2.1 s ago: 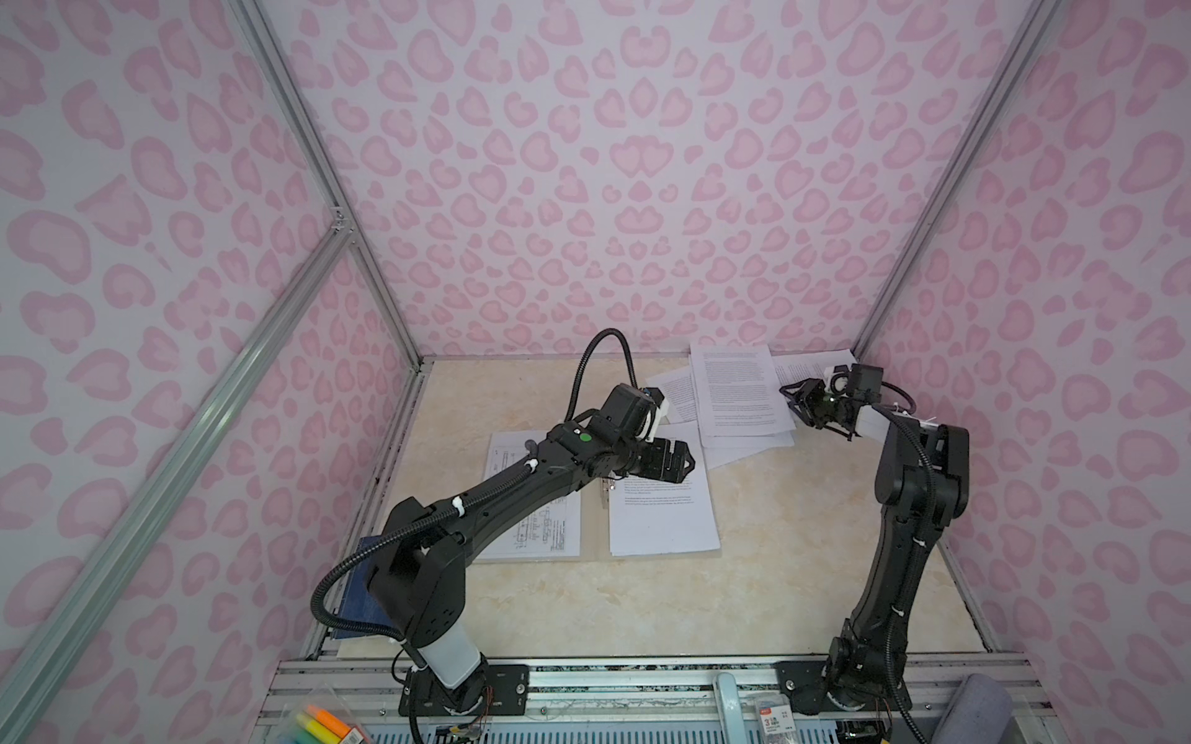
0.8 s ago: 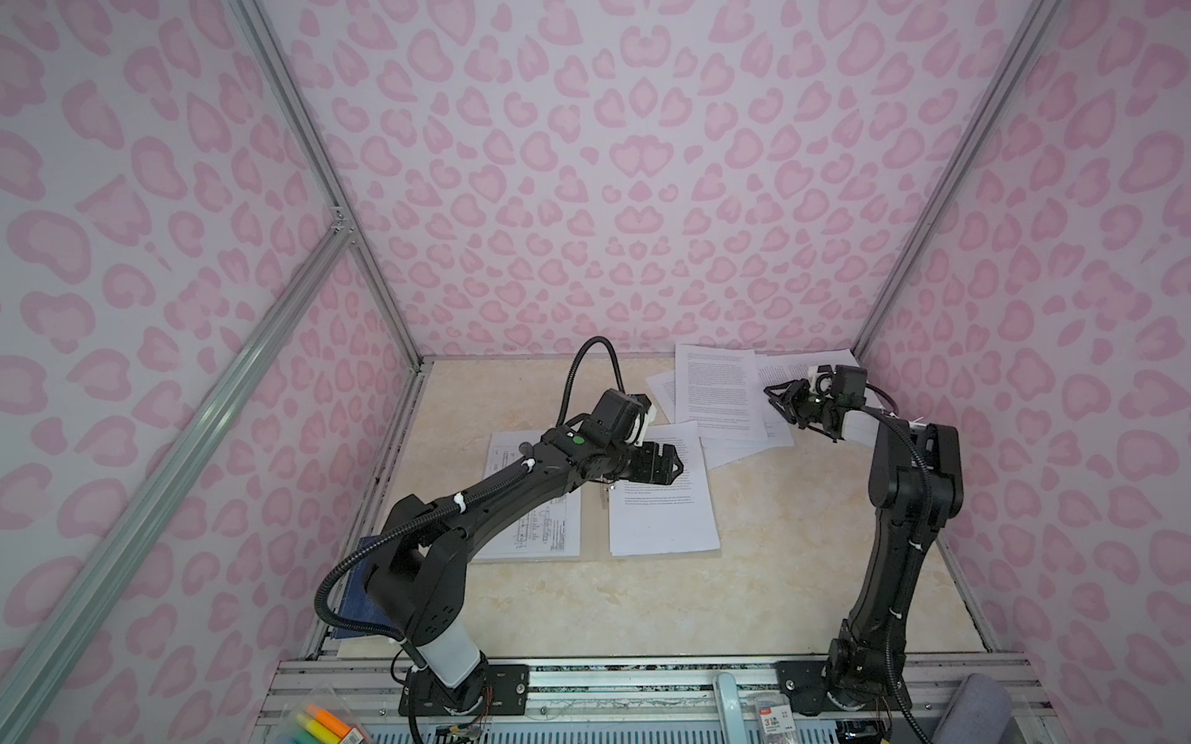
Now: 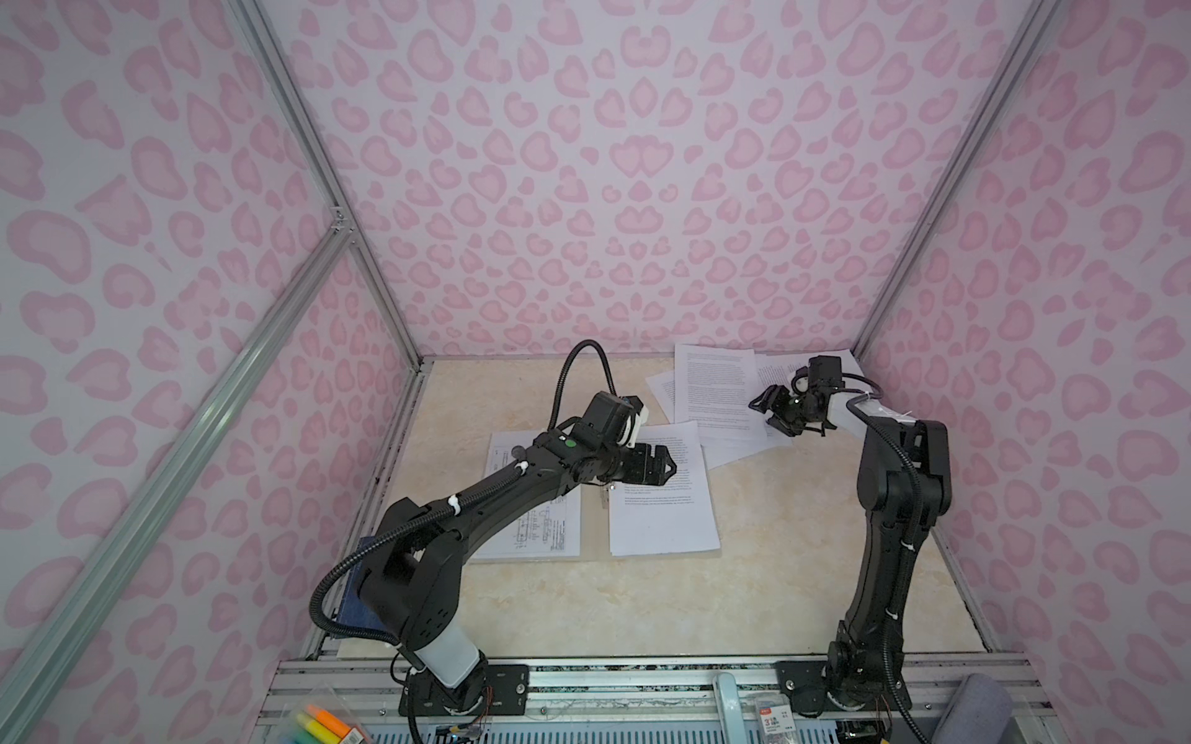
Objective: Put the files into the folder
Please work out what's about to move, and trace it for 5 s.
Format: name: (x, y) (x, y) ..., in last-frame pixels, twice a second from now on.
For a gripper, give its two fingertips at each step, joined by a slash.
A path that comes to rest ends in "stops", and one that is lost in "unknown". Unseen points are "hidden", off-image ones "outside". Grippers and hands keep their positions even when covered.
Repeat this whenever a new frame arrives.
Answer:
printed white paper sheet: (718, 391) (696, 387) (678, 388) (672, 392) (665, 392) (658, 390) (655, 388) (654, 387) (658, 387) (677, 370) (705, 352)
robot's left gripper: (636, 467)/(675, 469) (630, 467)/(669, 468) (624, 469)/(663, 469) (621, 468)/(659, 467) (618, 458)/(655, 456) (634, 409)/(653, 406) (637, 414)/(639, 414) (639, 417)/(642, 416) (640, 417)/(644, 416) (638, 385)/(657, 381) (610, 442)/(639, 436)
robot's right gripper: (750, 405)/(767, 421) (733, 384)/(741, 401) (714, 370)/(721, 384) (709, 395)/(715, 408) (703, 388)/(708, 397) (696, 391)/(700, 399) (692, 384)/(697, 393) (682, 387)/(688, 396) (685, 390)/(689, 395) (697, 343)/(698, 344) (708, 334)/(709, 335)

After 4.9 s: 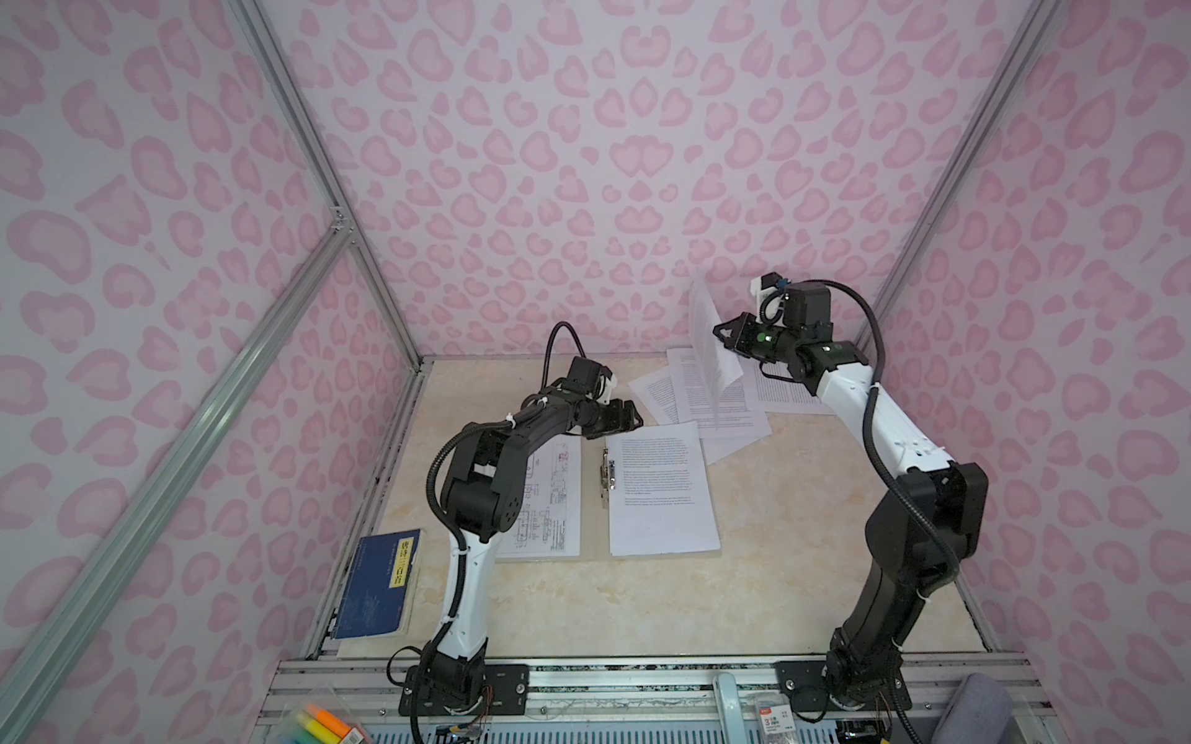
printed white paper sheet: (715, 342) (668, 389) (660, 455) (670, 475) (669, 480) (663, 485) stops
robot's left gripper: (617, 428)/(644, 422) (571, 408)/(606, 413) (546, 450)/(585, 456) (547, 469)/(585, 476) (546, 478)/(584, 484) (547, 480)/(585, 486) (547, 480)/(585, 486) (547, 480)/(585, 486) (547, 480)/(584, 486) (547, 480)/(585, 486) (577, 473)/(612, 476)
robot's right gripper: (714, 329)/(715, 330) (678, 376)/(679, 376) (706, 458)/(707, 458) (715, 464)/(716, 464) (706, 465)/(707, 465) (697, 476)/(698, 477) (694, 480)/(695, 480) (690, 484)/(691, 485) (689, 487)/(692, 489) (688, 480)/(718, 498) (749, 421)/(778, 438)

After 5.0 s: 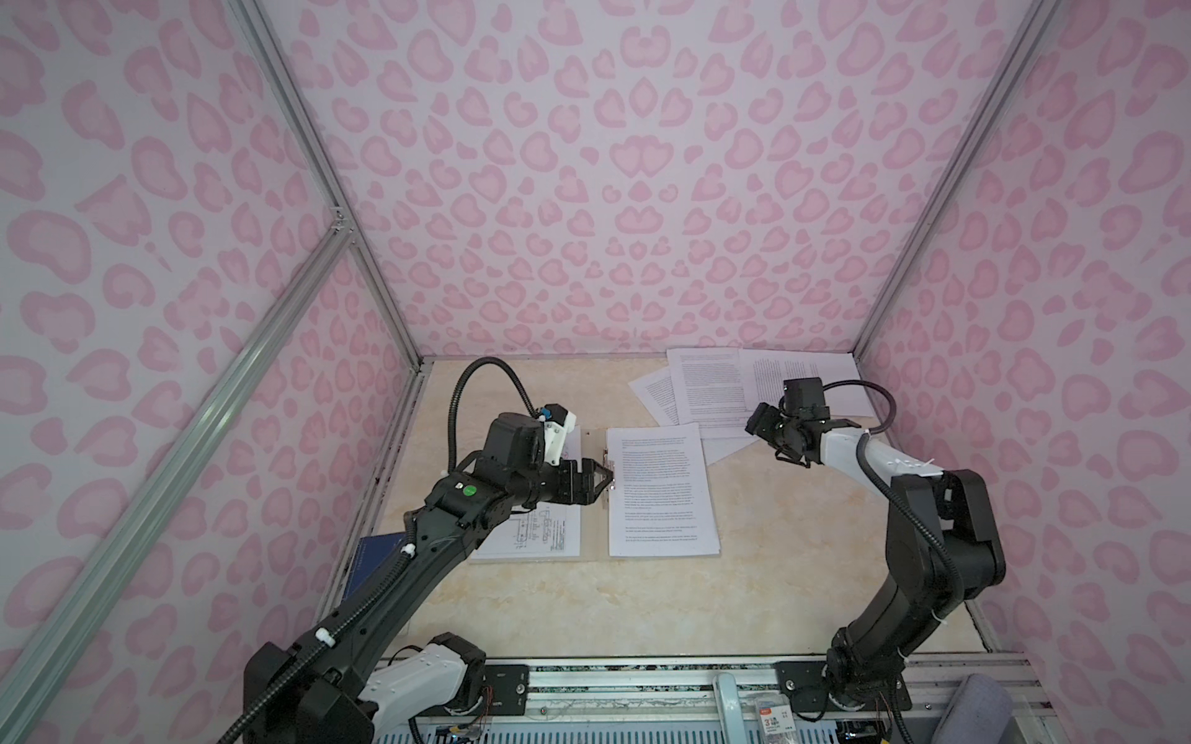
printed white paper sheet: (717, 392) (717, 392) (717, 392) (717, 392) (718, 392) (728, 396) (746, 405) (754, 417) stops
printed white paper sheet: (700, 409) (700, 409) (700, 409) (700, 409) (701, 409) (710, 413) (726, 424) (741, 439) stops
robot's left gripper: (577, 473)/(612, 476) (613, 460)/(647, 461) (614, 461)/(648, 461) (612, 465)/(646, 465) (609, 464)/(643, 465) (599, 466)/(634, 468) stops
robot's right gripper: (749, 421)/(778, 438) (768, 418)/(785, 431) (763, 420)/(772, 428) (764, 426)/(770, 432) (766, 427)/(767, 427) (772, 424)/(772, 425) (788, 435)/(788, 435) (807, 479)/(814, 488) (792, 459)/(808, 477) (770, 467)/(783, 483) (771, 465)/(778, 477)

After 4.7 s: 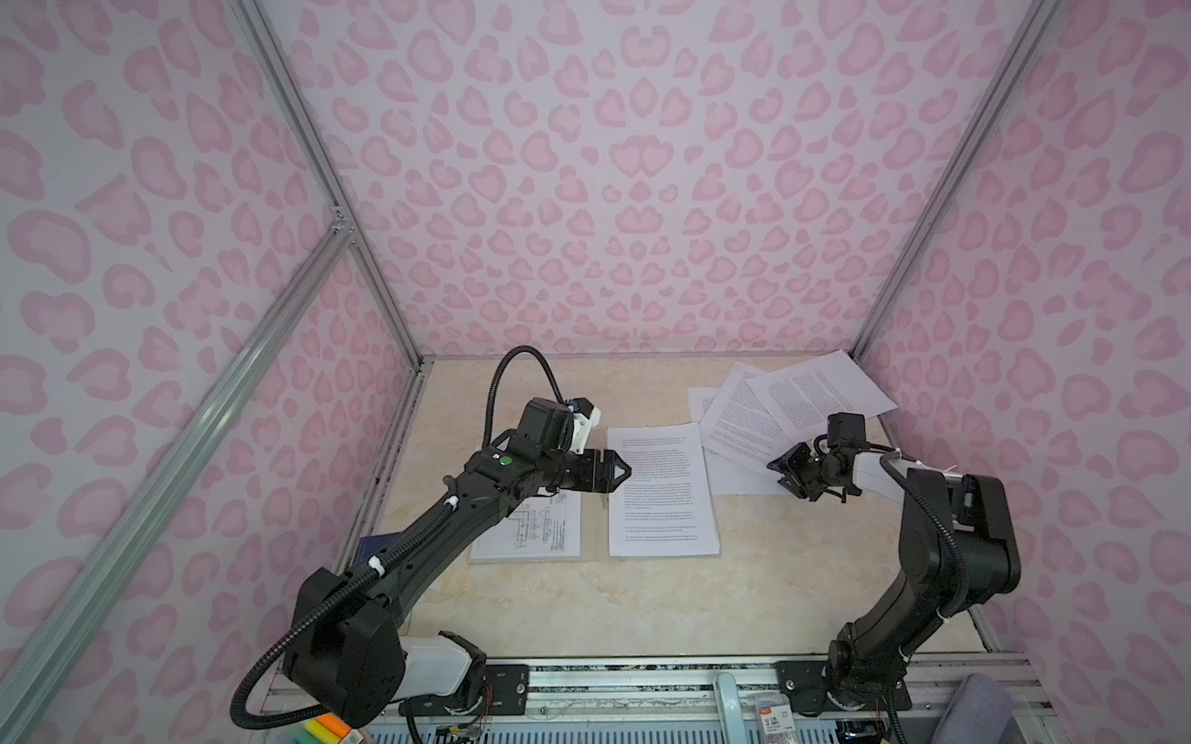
printed white paper sheet: (821, 396) (821, 395) (821, 393) (821, 391) (818, 388) (811, 382) (804, 376) (804, 376) (804, 366) (802, 366) (808, 379)
printed white paper sheet: (754, 417) (751, 412) (749, 410) (747, 407) (744, 398) (739, 387) (733, 376) (733, 376) (728, 369) (720, 372) (717, 386)
robot's right gripper: (768, 466)/(779, 481) (774, 456)/(779, 465) (774, 458)/(777, 464) (772, 456)/(772, 457) (776, 426)/(776, 427) (771, 364)/(772, 365) (782, 379)/(793, 402) (788, 393)/(801, 424) (780, 365)/(783, 391) (779, 373)/(779, 382) (789, 379)/(790, 383)

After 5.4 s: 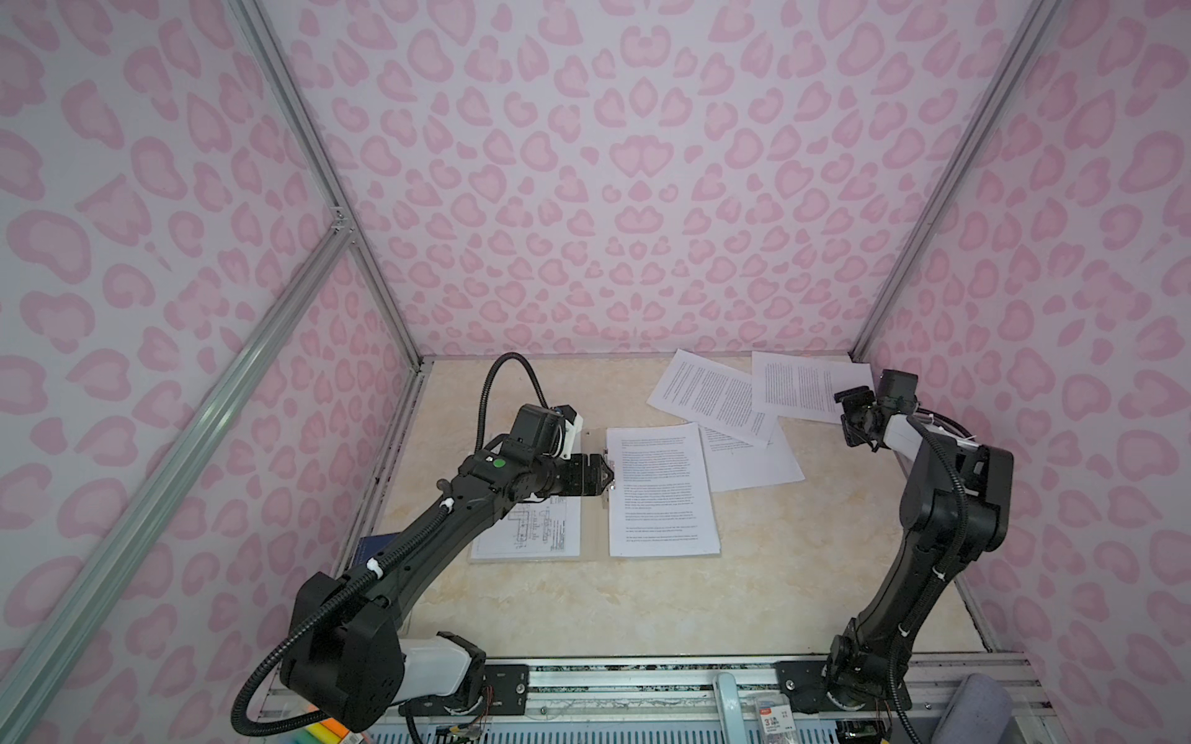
printed white paper sheet: (813, 389) (813, 389) (813, 389) (813, 389) (813, 389) (811, 429) (815, 470) (819, 478) (824, 486) (843, 515) (839, 517)
printed white paper sheet: (717, 398) (717, 398) (717, 398) (717, 398) (717, 398) (722, 400) (726, 402) (726, 402) (730, 407) (746, 426) (744, 424)
printed white paper sheet: (742, 435) (742, 435) (742, 435) (742, 435) (742, 435) (744, 439) (744, 443) (744, 443) (747, 451) (757, 482) (757, 482)
robot's left gripper: (577, 477)/(612, 475) (576, 480)/(612, 478) (577, 477)/(612, 476) (578, 476)/(613, 475) (582, 475)/(616, 472) (589, 471)/(621, 466) (653, 469)/(686, 472) (703, 470)/(735, 475) (691, 470)/(725, 473) (733, 490)/(766, 500) (776, 512)/(807, 526)
robot's right gripper: (837, 396)/(844, 426) (863, 390)/(878, 420) (859, 384)/(876, 414) (830, 395)/(845, 425) (778, 380)/(797, 403) (763, 425)/(785, 446) (819, 480)/(840, 511) (777, 443)/(801, 463) (741, 484)/(765, 503) (825, 486)/(849, 518) (864, 520)/(883, 559)

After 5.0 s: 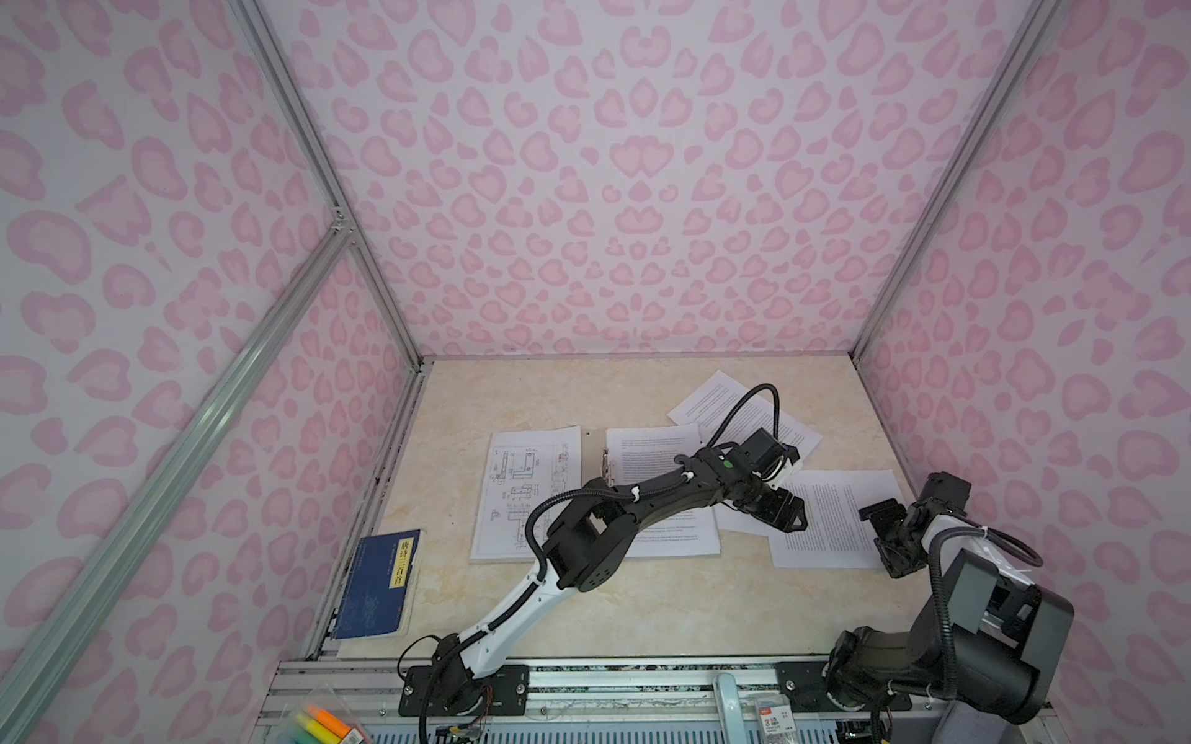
printed white paper sheet: (839, 517) (807, 486) (783, 494) (785, 493) (783, 484) (780, 474) (780, 469) (789, 446) (749, 428) (697, 412) (687, 443)
robot's left gripper: (776, 512)/(807, 526) (766, 524)/(796, 539) (758, 506)/(790, 518) (746, 497)/(778, 506) (744, 502)/(775, 510) (746, 500)/(777, 505) (747, 498)/(777, 504) (755, 485)/(785, 493) (719, 463)/(752, 473) (579, 429)/(627, 446) (528, 464)/(582, 477)
robot's right gripper: (864, 520)/(883, 559) (837, 475)/(857, 506) (817, 459)/(838, 487) (835, 456)/(856, 486) (812, 446)/(832, 472) (798, 463)/(814, 495) (810, 463)/(818, 478) (828, 441)/(829, 443) (796, 381)/(797, 382) (704, 380)/(705, 380) (710, 452)/(712, 452)

